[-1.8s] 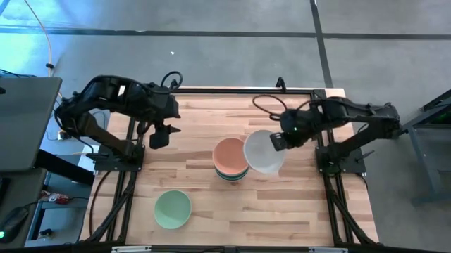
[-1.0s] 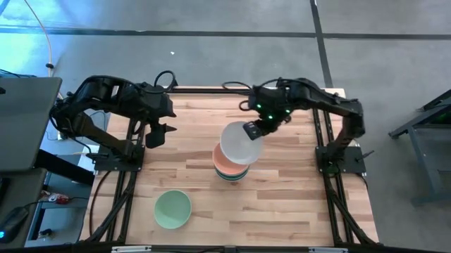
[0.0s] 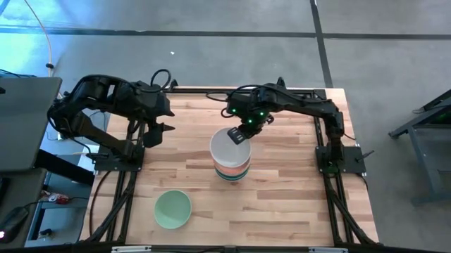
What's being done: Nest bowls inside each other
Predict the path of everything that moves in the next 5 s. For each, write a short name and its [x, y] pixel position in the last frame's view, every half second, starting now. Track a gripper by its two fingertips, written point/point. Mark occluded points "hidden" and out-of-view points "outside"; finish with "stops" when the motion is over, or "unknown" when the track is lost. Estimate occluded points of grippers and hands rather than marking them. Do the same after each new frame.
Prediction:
white bowl: [230, 148] [230, 148] [230, 152] [231, 153] [233, 153] [238, 157] [238, 157] [238, 158] [236, 161] stops
robot's left gripper: [174, 116]/[175, 128] [174, 116]/[175, 128] [174, 116]/[175, 129] [174, 116]/[175, 129] [175, 116]/[175, 128] [175, 119]/[175, 131] [177, 118]/[177, 130] [177, 118]/[177, 130] [177, 118]/[177, 130] [177, 118]/[177, 130] [175, 137]/[173, 148]
robot's right gripper: [245, 138]/[245, 138] [245, 139]/[245, 139] [245, 142]/[245, 142] [245, 141]/[245, 141] [245, 140]/[245, 140] [251, 144]/[251, 144] [251, 144]/[251, 144] [251, 144]/[251, 144] [248, 149]/[248, 149] [246, 148]/[249, 145] [243, 140]/[247, 134]

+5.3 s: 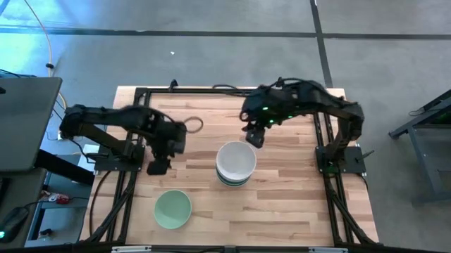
light green bowl: [173, 209] [173, 209] [173, 209] [173, 209] [173, 211] [182, 194] [194, 172] [211, 153] [224, 152] [232, 152] [236, 156]
robot's left gripper: [174, 158]/[171, 168] [179, 177]/[176, 187] [176, 185]/[175, 194] [176, 187]/[176, 193] [175, 194]/[175, 197] [175, 191]/[175, 191] [185, 160]/[185, 160] [211, 136]/[211, 136] [225, 137]/[225, 137] [232, 136]/[232, 136] [234, 138]/[234, 138]
robot's right gripper: [243, 130]/[246, 122] [256, 126]/[257, 116] [280, 119]/[279, 107] [293, 113]/[291, 100] [297, 111]/[295, 98] [297, 113]/[295, 100] [296, 117]/[294, 105] [296, 119]/[294, 107] [296, 120]/[294, 109] [294, 121]/[292, 110] [289, 123]/[288, 112]

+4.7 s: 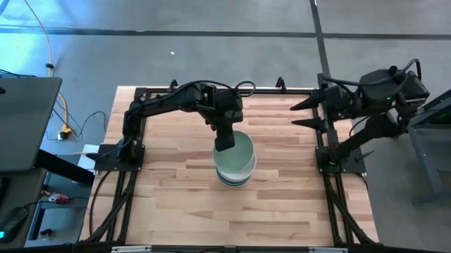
light green bowl: [233, 152] [237, 160] [234, 158] [230, 159] stops
robot's left gripper: [232, 136]/[232, 136] [237, 142]/[237, 142] [232, 140]/[232, 140] [228, 141]/[228, 141] [228, 143]/[228, 145] [230, 143]/[230, 147] [231, 138]/[232, 148] [226, 118]/[226, 129] [201, 97]/[200, 113] [165, 94]/[167, 109] [160, 101]/[162, 115]
robot's right gripper: [292, 122]/[290, 111] [288, 124]/[286, 113] [288, 126]/[286, 114] [288, 126]/[286, 114] [288, 126]/[287, 115] [285, 130]/[283, 119] [283, 135]/[281, 124] [283, 134]/[281, 123] [292, 122]/[290, 111] [315, 109]/[313, 97] [326, 103]/[325, 91]

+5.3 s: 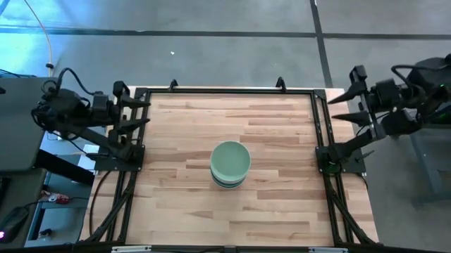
robot's left gripper: [152, 105]/[152, 119] [143, 107]/[140, 121] [147, 114]/[146, 125] [147, 109]/[148, 118] [154, 118]/[155, 127] [160, 126]/[160, 135] [160, 126]/[161, 134] [164, 127]/[165, 135] stops
robot's right gripper: [330, 116]/[327, 104] [349, 125]/[345, 114] [335, 125]/[333, 116] [324, 107]/[328, 99] [319, 130]/[319, 123] [318, 138]/[316, 130] [307, 138]/[306, 130] [296, 137]/[297, 129] [300, 117]/[305, 110] [302, 140]/[301, 132] [327, 130]/[325, 121]

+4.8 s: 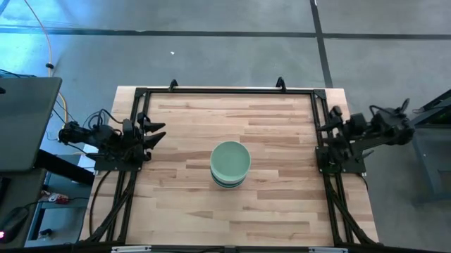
robot's left gripper: [166, 125]/[166, 133] [168, 124]/[169, 132] [169, 124]/[170, 131] [170, 125]/[171, 133] [170, 126]/[171, 133] [169, 125]/[169, 133] [169, 127]/[169, 135] [169, 128]/[169, 135] [169, 128]/[169, 135] [176, 133]/[177, 140] [179, 140]/[178, 148]
robot's right gripper: [317, 141]/[314, 132] [344, 117]/[344, 108] [338, 126]/[338, 117] [324, 134]/[323, 125] [308, 140]/[306, 131] [305, 144]/[303, 135] [302, 149]/[299, 140] [294, 149]/[292, 141] [288, 148]/[287, 140] [283, 150]/[283, 142] [284, 155]/[283, 148]

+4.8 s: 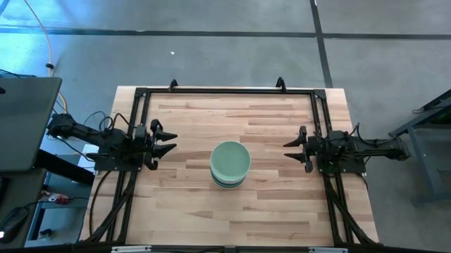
robot's left gripper: [178, 137]/[177, 145] [182, 148]/[180, 157] [182, 150]/[181, 157] [180, 148]/[179, 157] [180, 141]/[179, 151] [183, 146]/[181, 154] [184, 149]/[183, 153] [185, 152]/[185, 152] [184, 157]/[184, 158] [185, 148]/[185, 149] [186, 147]/[186, 148]

